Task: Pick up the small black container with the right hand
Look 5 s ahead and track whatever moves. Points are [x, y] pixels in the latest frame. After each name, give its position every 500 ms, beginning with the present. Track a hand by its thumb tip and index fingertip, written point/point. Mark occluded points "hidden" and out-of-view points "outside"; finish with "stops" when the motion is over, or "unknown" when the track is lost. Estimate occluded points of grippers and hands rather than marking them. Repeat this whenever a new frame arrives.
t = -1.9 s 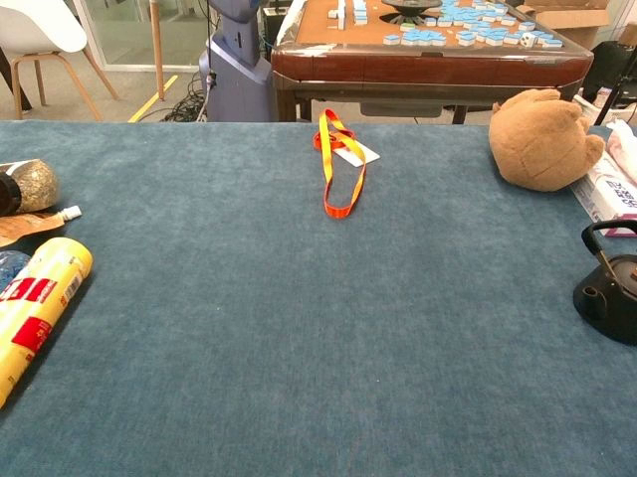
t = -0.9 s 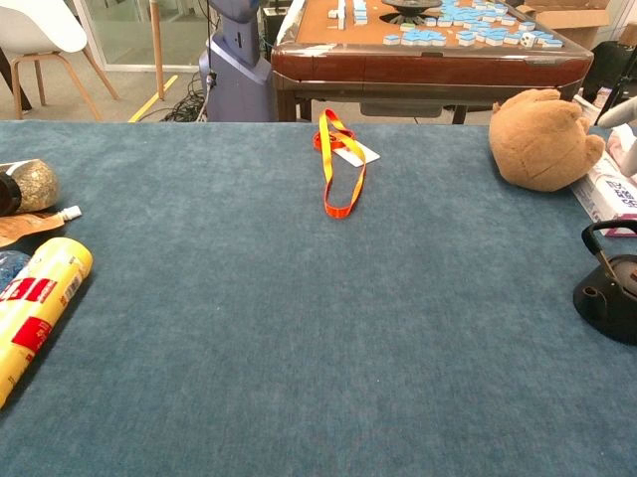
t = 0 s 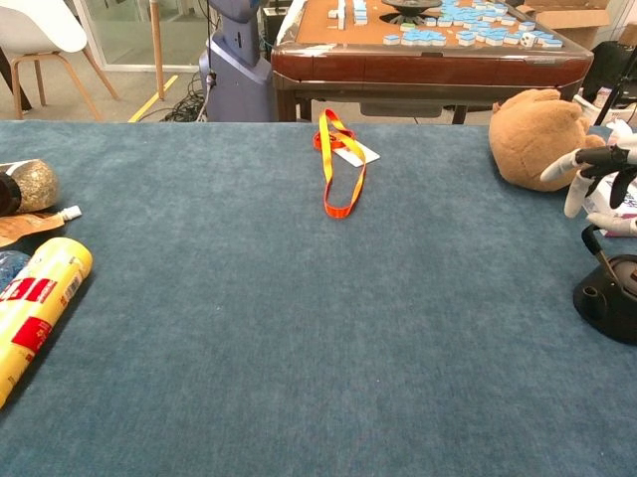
small black teapot: [619, 293] [622, 296] [629, 307] [628, 311] [628, 311] [628, 311] [628, 311] [628, 311] [628, 311] [630, 313] [627, 318]
right robot hand: [588, 218]/[541, 178] [591, 233]/[544, 195] [625, 234]/[579, 190] [635, 248]/[620, 204] outside outside outside outside outside outside outside

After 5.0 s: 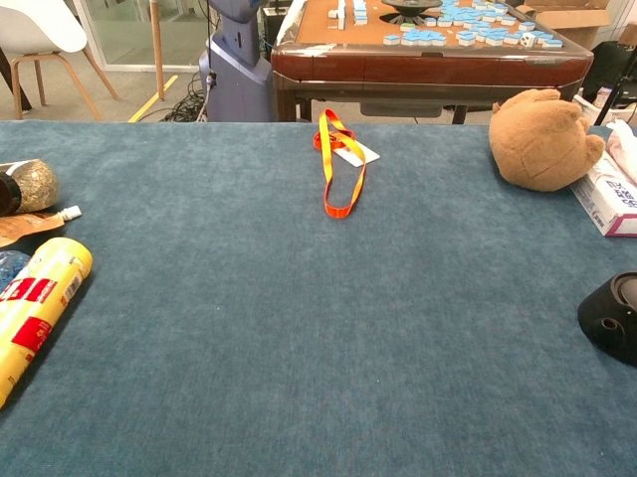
small black teapot: [627, 318] [628, 320] [634, 332] [635, 337] [634, 338] [629, 317] [635, 272] [635, 250] [635, 240] [635, 230] [635, 222]

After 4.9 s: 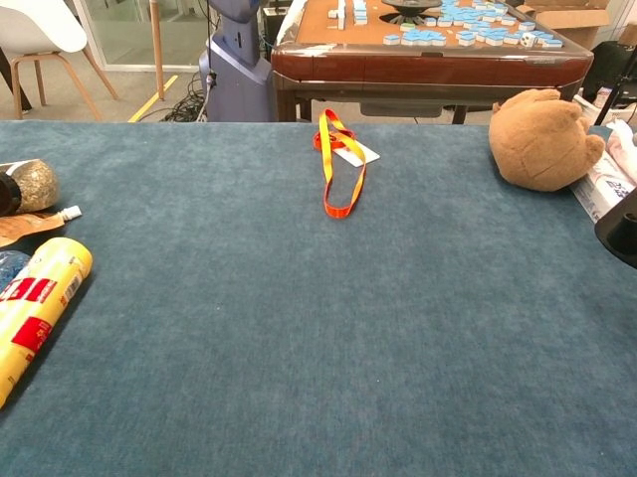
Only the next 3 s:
small black teapot: [635, 225] [635, 210] [635, 206] [624, 210] [579, 215] [536, 220] [535, 224]
right robot hand: outside outside outside [599, 152]/[628, 155] [547, 163]/[577, 167] [494, 175]/[526, 180] [494, 178]/[526, 183]

